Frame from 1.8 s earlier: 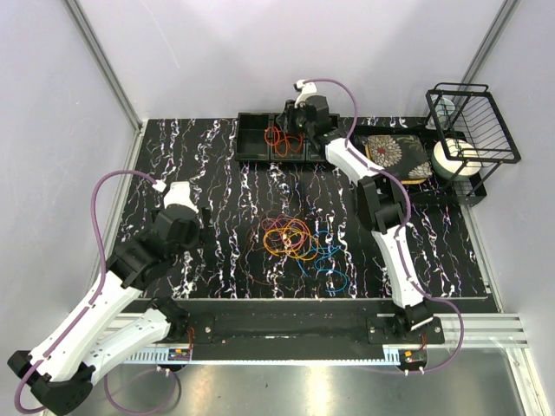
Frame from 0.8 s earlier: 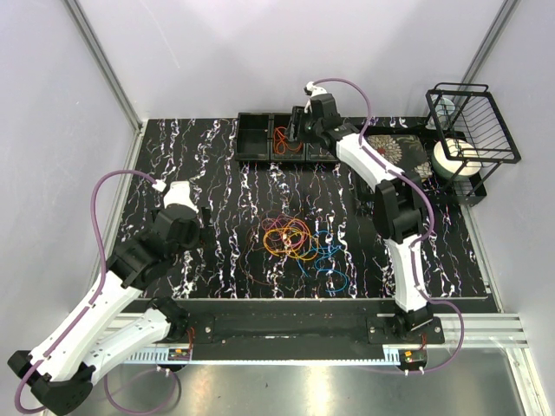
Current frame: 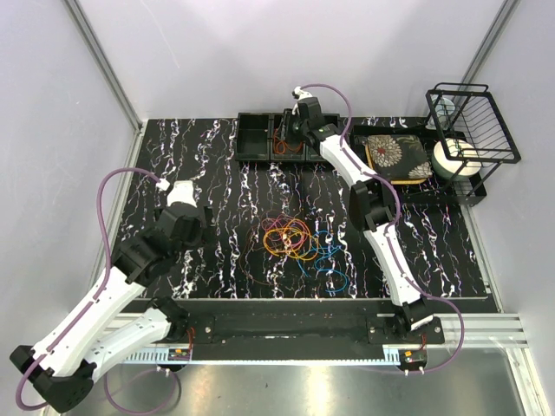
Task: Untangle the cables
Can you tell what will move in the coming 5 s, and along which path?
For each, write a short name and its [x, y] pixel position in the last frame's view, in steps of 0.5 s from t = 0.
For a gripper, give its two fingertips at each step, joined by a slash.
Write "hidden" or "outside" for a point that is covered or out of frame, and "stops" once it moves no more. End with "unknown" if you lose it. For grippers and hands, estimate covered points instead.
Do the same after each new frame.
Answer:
thin brown cable: [269, 249] [269, 249] [269, 249] [269, 249] [269, 249] [269, 249] [269, 249] [269, 249] [269, 249] [269, 243] [273, 205]
robot's left gripper: [182, 231]/[213, 229] [182, 230]/[213, 229] [182, 230]/[213, 229] [182, 230]/[213, 229] [203, 228]/[231, 227] [247, 236]/[270, 238] [259, 238]/[279, 238] [265, 239]/[279, 239] [273, 240]/[273, 240] [271, 241]/[271, 241] [277, 170]/[277, 170]
robot's right gripper: [277, 135]/[284, 136] [290, 129]/[301, 128] [291, 91]/[315, 91] [303, 157]/[324, 165] [320, 183]/[343, 193] [325, 207]/[349, 217] stops

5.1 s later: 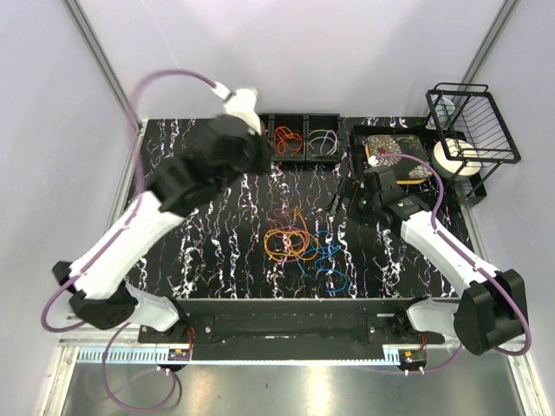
thin brown cable: [274, 198] [276, 214] [278, 226] [279, 230] [279, 231] [279, 222] [277, 205] [266, 170] [263, 167] [267, 164] [271, 161]
pink cable: [289, 237] [290, 243] [290, 244] [290, 244] [290, 243] [290, 243] [287, 237] [273, 228] [262, 235] [265, 229] [265, 226]
robot's left gripper: [274, 152]/[274, 152] [242, 164]/[255, 166] [242, 203]/[269, 207] [249, 224]/[270, 226] [257, 230]/[270, 231] [265, 228]/[265, 228] [266, 188]/[266, 188] [234, 108]/[234, 108] [247, 130]/[247, 130] [247, 124]/[247, 124] [249, 121]/[249, 121]
robot's right gripper: [327, 210]/[351, 219] [329, 207]/[353, 215] [330, 210]/[354, 218] [329, 214]/[353, 223] [328, 216]/[353, 225] [328, 216]/[352, 224] [328, 216]/[352, 224] [330, 211]/[355, 219] [323, 207]/[343, 212] [303, 214]/[317, 217] [284, 223]/[299, 222]

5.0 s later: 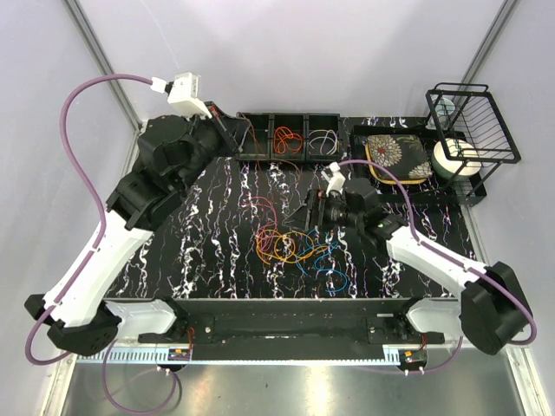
thin brown cable: [271, 161] [272, 159] [272, 159] [253, 148] [233, 137] [241, 147] [261, 179] [272, 188] stops
pink cable: [265, 226] [265, 226] [267, 222] [283, 227] [299, 233] [309, 234] [313, 231] stops
robot's left gripper: [248, 121]/[248, 121] [251, 121]/[251, 121] [251, 120]/[251, 120] [218, 107]/[218, 107] [167, 92]/[167, 92] [227, 123]/[227, 123] [266, 143]/[266, 143] [280, 150]/[280, 150] [283, 148]/[283, 148] stops
robot's right gripper: [284, 222]/[299, 222] [270, 220]/[287, 217] [275, 214]/[275, 214] [305, 216]/[305, 216] [334, 226]/[334, 226] [318, 200]/[342, 203] [304, 191]/[318, 192] [294, 189]/[301, 189] [292, 188]/[294, 188] stops

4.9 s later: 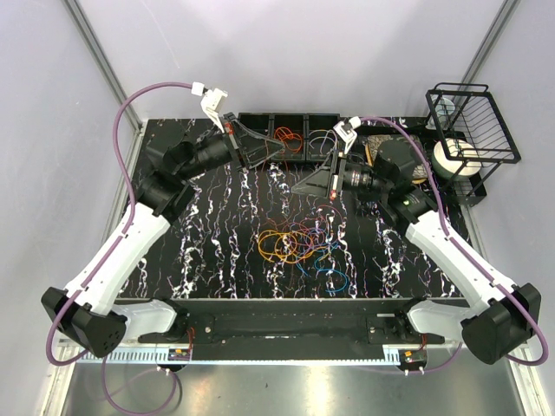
thin brown cable: [277, 189] [274, 174] [289, 118] [290, 82] [305, 72] [316, 59] [320, 89] [326, 101] [324, 111] [322, 124] [325, 133]
robot's left gripper: [284, 144]/[284, 144] [241, 156]/[267, 158] [188, 226]/[220, 225] [179, 230]/[211, 228] stops
robot's right gripper: [292, 189]/[292, 189] [297, 156]/[297, 156] [316, 82]/[316, 82] [319, 52]/[319, 52] [326, 38]/[326, 38] [337, 15]/[337, 15] [339, 52]/[339, 52] [345, 66]/[345, 66] [347, 83]/[347, 83] [357, 109]/[357, 109] [369, 126]/[369, 126]

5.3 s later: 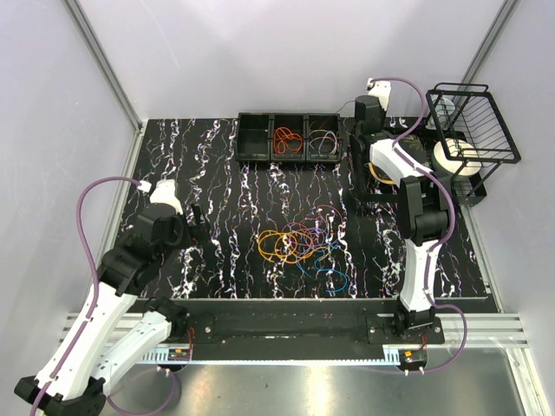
robot's right gripper: [377, 121]/[377, 121] [375, 115]/[375, 115] [339, 111]/[339, 111] [332, 123]/[332, 123] [333, 135]/[333, 135] [330, 140]/[330, 140] [328, 120]/[340, 119] [334, 107]/[354, 108] [341, 94]/[360, 97] [338, 110]/[358, 113] [341, 110]/[344, 110]

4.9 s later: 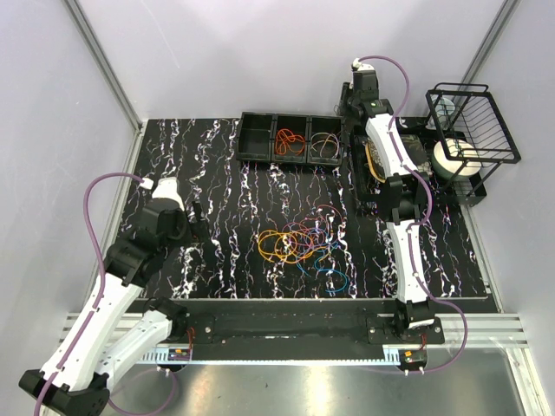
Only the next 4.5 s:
robot's right gripper: [339, 110]/[346, 111] [337, 110]/[337, 110] [331, 128]/[331, 128] [324, 135]/[328, 135] [323, 119]/[339, 119] [306, 121]/[323, 120] [300, 135]/[317, 132] [306, 134]/[318, 131] [313, 129]/[313, 128] [328, 128]/[328, 128]

